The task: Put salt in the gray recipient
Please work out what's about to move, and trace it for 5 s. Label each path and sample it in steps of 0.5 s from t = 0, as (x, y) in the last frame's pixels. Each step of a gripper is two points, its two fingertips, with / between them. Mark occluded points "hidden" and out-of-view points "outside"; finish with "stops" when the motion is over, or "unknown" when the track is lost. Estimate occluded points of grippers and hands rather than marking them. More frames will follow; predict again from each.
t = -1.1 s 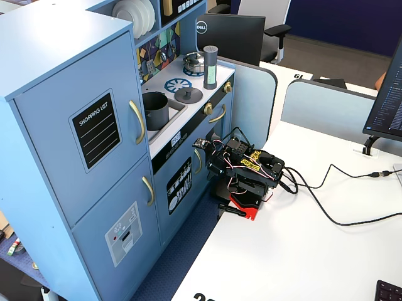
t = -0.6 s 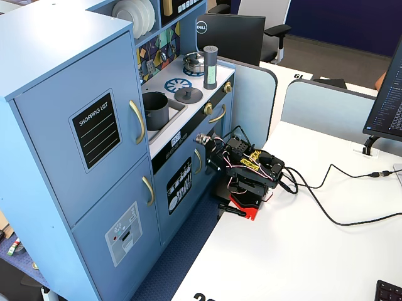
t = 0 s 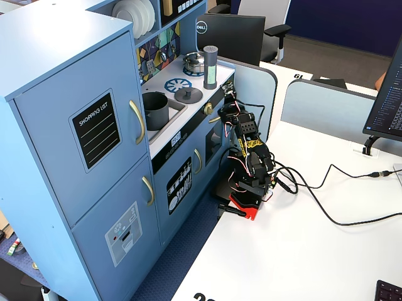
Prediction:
gray salt shaker: (210, 68) (210, 68) (210, 68) (210, 68) (210, 68) (210, 68) (192, 72) (173, 76) (156, 79) (152, 75) (153, 75)
black robot gripper: (219, 111)/(222, 112) (219, 83)/(225, 83) (214, 79)/(225, 78) (207, 75)/(222, 74) (201, 72)/(219, 70) (195, 68)/(215, 66) (180, 68)/(195, 74) (165, 67)/(174, 81) (152, 66)/(154, 86) (152, 63)/(142, 82) (155, 66)/(142, 83)

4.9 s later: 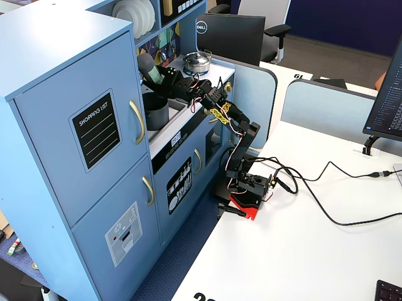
gray salt shaker: (154, 74) (151, 78) (149, 75) (147, 73) (170, 68) (192, 64) (209, 62) (206, 66) stops
black robot gripper: (156, 65)/(143, 82) (152, 70)/(141, 86) (149, 66)/(139, 84) (147, 61)/(138, 82) (166, 61)/(165, 73) (185, 61)/(192, 65) (198, 61)/(212, 60) (196, 65)/(211, 63) (195, 67)/(212, 64) (197, 73)/(215, 68) (202, 124)/(207, 125)

